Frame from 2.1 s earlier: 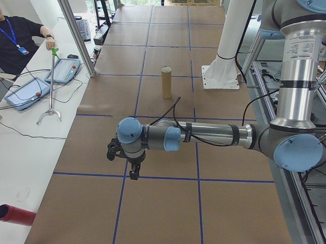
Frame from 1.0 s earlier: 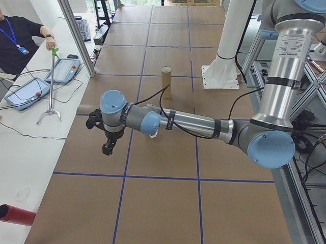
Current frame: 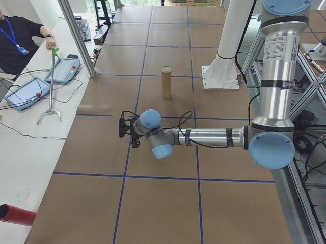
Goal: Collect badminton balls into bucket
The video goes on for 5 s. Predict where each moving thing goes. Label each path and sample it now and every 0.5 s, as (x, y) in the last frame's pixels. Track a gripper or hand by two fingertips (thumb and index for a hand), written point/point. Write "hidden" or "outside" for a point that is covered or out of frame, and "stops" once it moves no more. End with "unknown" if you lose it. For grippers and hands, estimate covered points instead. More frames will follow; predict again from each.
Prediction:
white shuttlecock: hidden hidden (149, 131) (149, 130) (149, 130) (151, 128) (152, 124) (152, 118) (155, 107) (157, 94) (160, 81)
black robot gripper: (134, 148)/(137, 145) (141, 141)/(144, 138) (148, 133)/(152, 130) (148, 132)/(151, 129) (148, 131)/(151, 129) (149, 128)/(152, 127) (152, 124)/(154, 123) (154, 119)/(157, 117) (156, 106)/(159, 105) (158, 93)/(161, 91) (160, 79)/(162, 77)
human hand, with wristwatch on the left: (47, 49)/(51, 50) (47, 49)/(51, 50) (47, 49)/(51, 50) (47, 49)/(51, 50) (47, 49)/(51, 50) (47, 49)/(51, 50) (47, 49)/(51, 50) (47, 49)/(51, 50) (37, 32)/(41, 32) (25, 12)/(30, 11) outside
human hand, bare wrist on the right: outside outside outside outside outside outside outside outside outside (29, 8)/(34, 5) (33, 14)/(39, 13)

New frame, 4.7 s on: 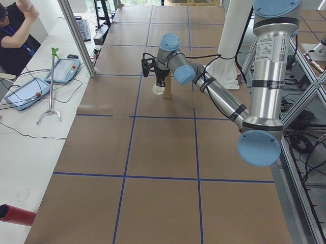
white shuttlecock: (158, 89) (160, 76) (162, 65) (164, 62) (165, 61) (165, 65) (166, 69) stops
black robot gripper: (159, 87)/(162, 85) (161, 73)/(163, 71) (162, 62)/(163, 60) (163, 58)/(164, 57) (164, 58)/(165, 56) (164, 59)/(166, 58) (158, 67)/(159, 65) (135, 91)/(134, 88) (111, 115)/(110, 112) (123, 161)/(125, 158) (128, 172)/(130, 169)
human hand, with wristwatch on the left: (20, 4)/(24, 2) outside outside outside outside (5, 25)/(3, 30) (10, 39)/(6, 43) (10, 39)/(6, 44) (10, 40)/(6, 44) (10, 40)/(6, 44) (10, 37)/(6, 41)
human hand, bare wrist on the right: (29, 8)/(34, 5) (37, 19)/(43, 18) (44, 29)/(51, 30) (48, 35)/(55, 37) (50, 39)/(58, 40) (50, 39)/(58, 40) (50, 38)/(57, 40) (50, 38)/(57, 41) (50, 39)/(58, 41) (50, 39)/(57, 41) (48, 35)/(54, 37)

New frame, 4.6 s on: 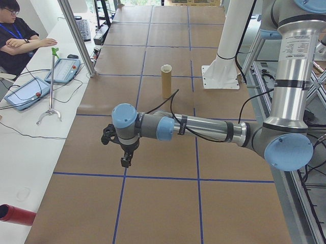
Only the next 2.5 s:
black robot gripper: (125, 168)/(127, 165) (128, 173)/(130, 170) (132, 178)/(133, 175) (134, 182)/(136, 179) stops
human hand, with wristwatch on the left: (10, 40)/(6, 44) (10, 37)/(6, 41) (10, 34)/(6, 38) (10, 31)/(6, 35) (10, 32)/(6, 37) (11, 33)/(7, 38)
human hand, bare wrist on the right: (50, 39)/(57, 41) (47, 34)/(54, 36) (45, 30)/(51, 31) (43, 26)/(48, 27) outside outside

